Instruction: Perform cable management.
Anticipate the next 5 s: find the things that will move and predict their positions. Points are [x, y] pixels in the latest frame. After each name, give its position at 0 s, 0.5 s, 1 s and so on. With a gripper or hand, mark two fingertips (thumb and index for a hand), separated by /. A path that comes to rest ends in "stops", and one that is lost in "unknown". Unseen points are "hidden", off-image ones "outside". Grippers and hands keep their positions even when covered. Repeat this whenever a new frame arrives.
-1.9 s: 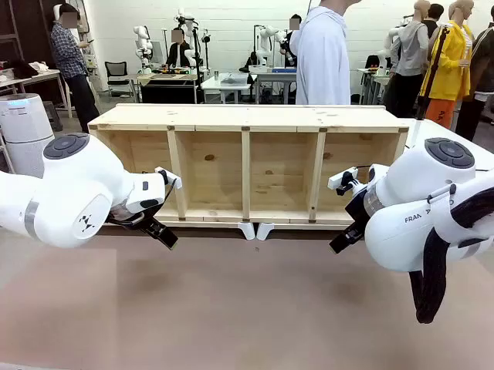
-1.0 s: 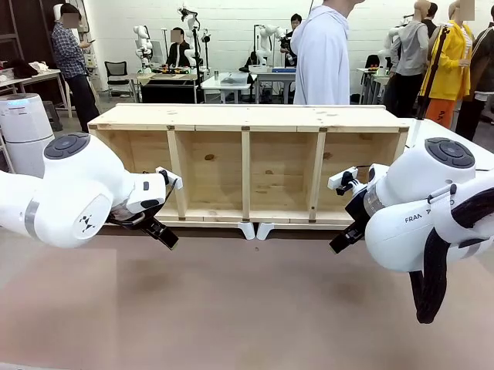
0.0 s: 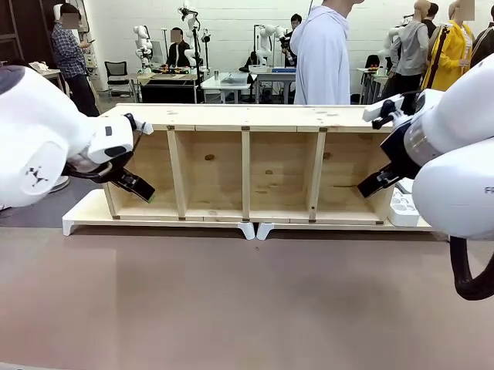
robot's left gripper: [148, 196]/[119, 181] [124, 174]/[90, 160] [95, 166]/[59, 156] stops
robot's right gripper: [397, 177]/[364, 193] [425, 163]/[385, 180] [439, 161]/[395, 175] stops

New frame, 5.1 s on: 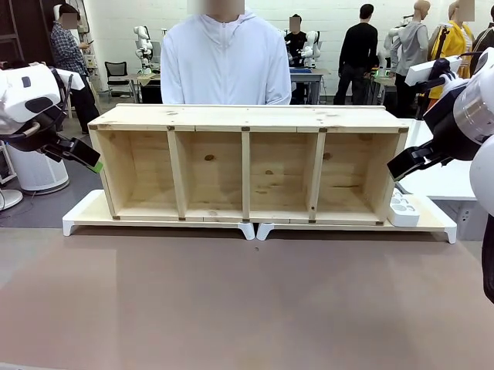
black power cord with plug: hidden hidden [181, 247] [178, 257] [173, 266] [171, 272] [171, 273] [171, 274] [169, 276] stops

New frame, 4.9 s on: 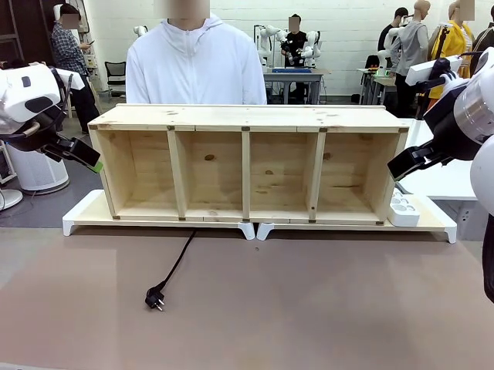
robot's right gripper: [438, 161]/[395, 175] [438, 161]/[395, 175] [419, 164]/[379, 179] [328, 176]/[295, 187] [281, 196]/[245, 195] [258, 225]/[220, 225] [235, 241]/[198, 243] [207, 245]/[171, 246] [193, 248]/[158, 247] [193, 254]/[159, 249] [195, 258]/[163, 253]

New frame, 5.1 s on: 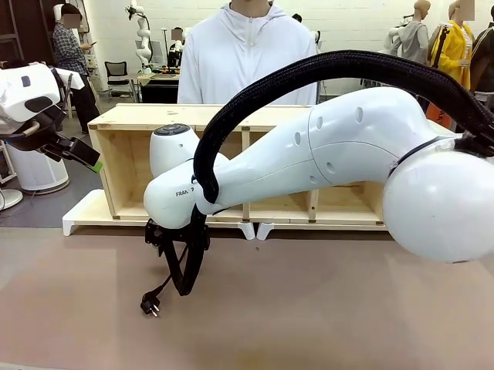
robot's right gripper: [196, 258]/[163, 253] [197, 258]/[164, 253] [190, 263]/[156, 259] [180, 279]/[145, 275] [183, 280]/[149, 275] [184, 283]/[150, 279] [182, 288]/[146, 287] [187, 286]/[153, 290] [183, 290]/[164, 292] [180, 290]/[165, 292] [176, 291]/[167, 291]

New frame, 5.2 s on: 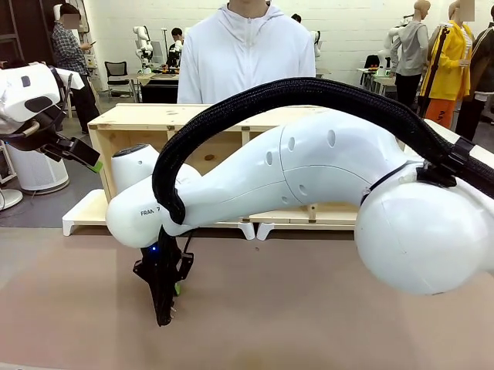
black power cord with plug: [175, 281] [176, 281] [176, 281] [177, 281] [177, 281] [179, 280] [189, 278] [207, 280] [231, 283] [252, 283] [269, 283]
human hand: outside outside outside outside outside outside outside outside [245, 18]/[253, 27] [239, 12]/[245, 17] [228, 2]/[232, 1]
robot's right gripper: [174, 292]/[172, 292] [176, 291]/[172, 292] [176, 291]/[172, 292] [176, 291]/[172, 292] [176, 291]/[172, 292] [177, 291]/[172, 291] [186, 286]/[182, 287] [215, 291]/[211, 291] [250, 302]/[245, 301] [282, 310]/[277, 308] [295, 309]/[289, 307]

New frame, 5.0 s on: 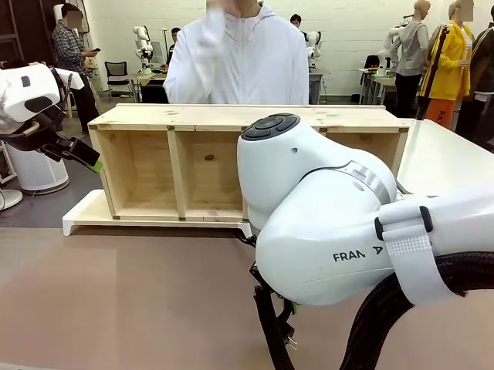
black power cord with plug: [269, 283] [269, 283] [304, 269] [340, 255] [368, 240] [365, 220] [363, 209] [369, 207] [382, 199] [385, 189] [382, 176]
robot's right gripper: [295, 309]/[289, 307] [295, 310]/[289, 308] [345, 303]/[339, 301] [413, 290]/[406, 287] [457, 269]/[450, 266] [462, 237]/[456, 235] [459, 217]/[452, 215] [459, 217]/[453, 215] [490, 196]/[484, 194] outside/[489, 169] [485, 148]/[479, 148]

